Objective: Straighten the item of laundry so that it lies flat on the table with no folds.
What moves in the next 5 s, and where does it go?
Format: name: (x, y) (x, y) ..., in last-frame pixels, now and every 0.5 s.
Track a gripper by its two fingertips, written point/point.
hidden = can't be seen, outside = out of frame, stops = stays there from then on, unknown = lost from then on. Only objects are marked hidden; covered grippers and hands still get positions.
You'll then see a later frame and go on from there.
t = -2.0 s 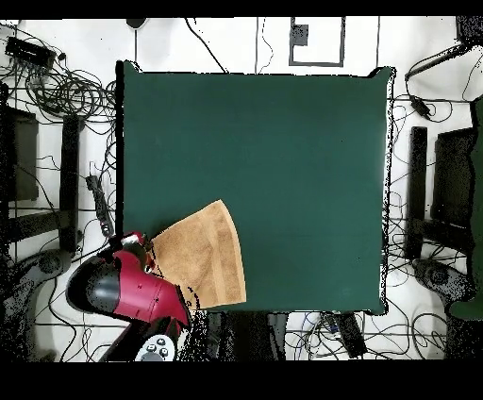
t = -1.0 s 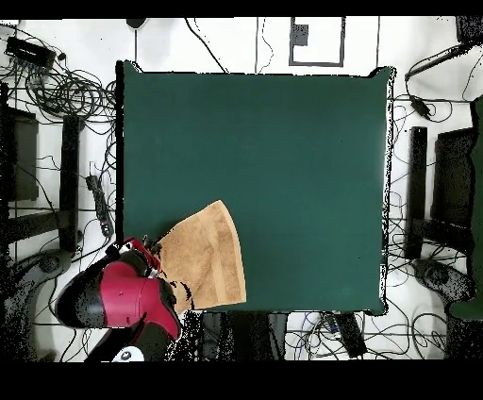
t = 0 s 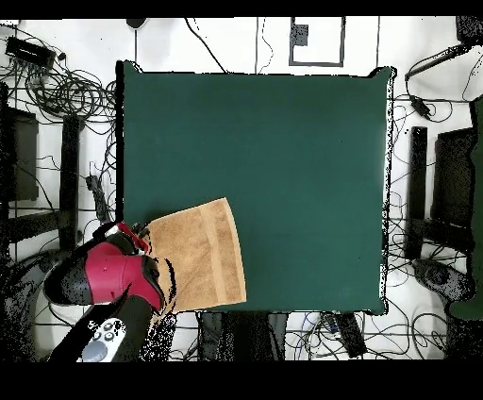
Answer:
gripper: (147, 226)/(147, 226) (136, 226)/(136, 226) (138, 227)/(138, 227) (142, 225)/(142, 225) (140, 222)/(140, 222) (139, 221)/(139, 221) (139, 221)/(139, 221) (137, 220)/(137, 220) (135, 219)/(135, 219) (133, 217)/(135, 219) (124, 209)/(133, 221)

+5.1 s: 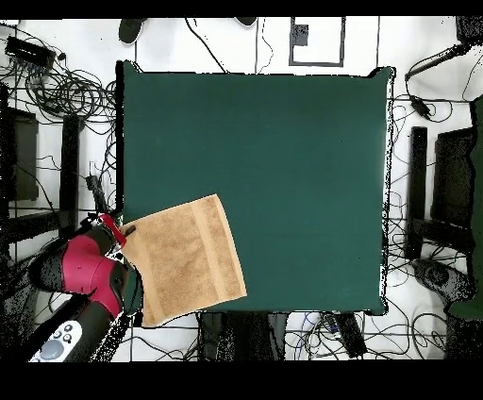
gripper: (125, 209)/(133, 221) (124, 206)/(130, 218) (165, 211)/(173, 224) (189, 218)/(198, 229) (189, 218)/(198, 228) (190, 218)/(200, 228) (202, 214)/(211, 224) (207, 211)/(217, 222) (212, 218)/(221, 229) stops

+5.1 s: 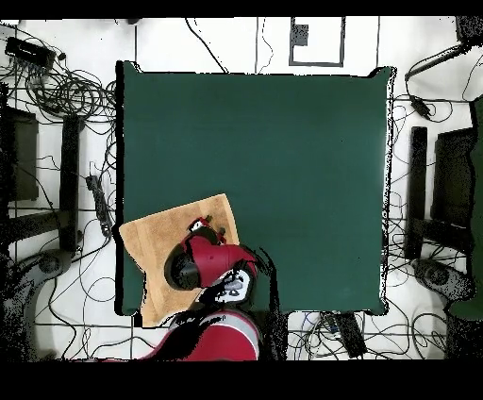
gripper: (213, 218)/(223, 228) (217, 218)/(227, 229) (217, 214)/(226, 225) (214, 204)/(224, 216) (215, 190)/(225, 202) (217, 189)/(227, 200) (220, 201)/(229, 212) (220, 200)/(229, 211) (223, 201)/(223, 202) stops

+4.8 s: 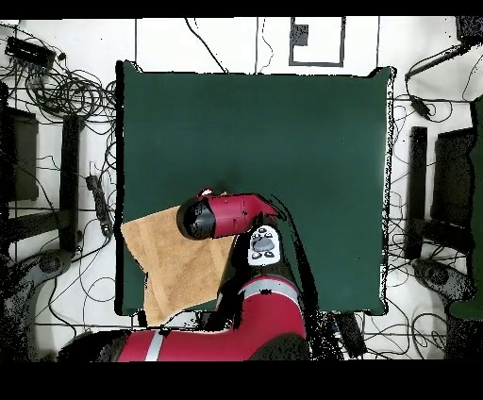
tan towel: (186, 256) (188, 254) (202, 243) (217, 234) (220, 232) (223, 230) stops
gripper: (224, 201)/(224, 201) (227, 200)/(227, 200) (251, 197)/(251, 197) (273, 196)/(273, 196) (276, 193)/(278, 195) (279, 183)/(289, 193) (276, 177)/(286, 186) (273, 166)/(284, 176) (274, 155)/(285, 165) (250, 152)/(261, 162) (222, 164)/(232, 174)

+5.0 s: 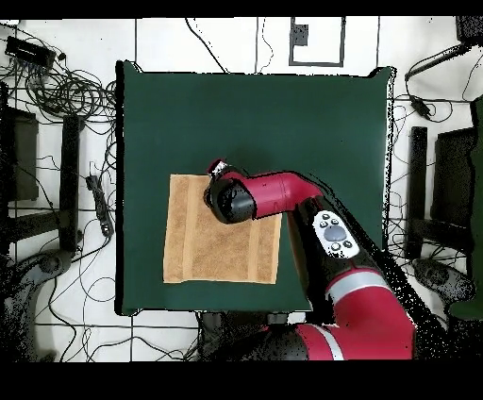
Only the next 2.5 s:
tan towel: (224, 229) (222, 229) (218, 230) (212, 230) stops
gripper: (222, 164)/(232, 174) (211, 172)/(222, 181) (202, 172)/(212, 181) (186, 173)/(197, 182) (169, 178)/(180, 188) (154, 182)/(165, 191)

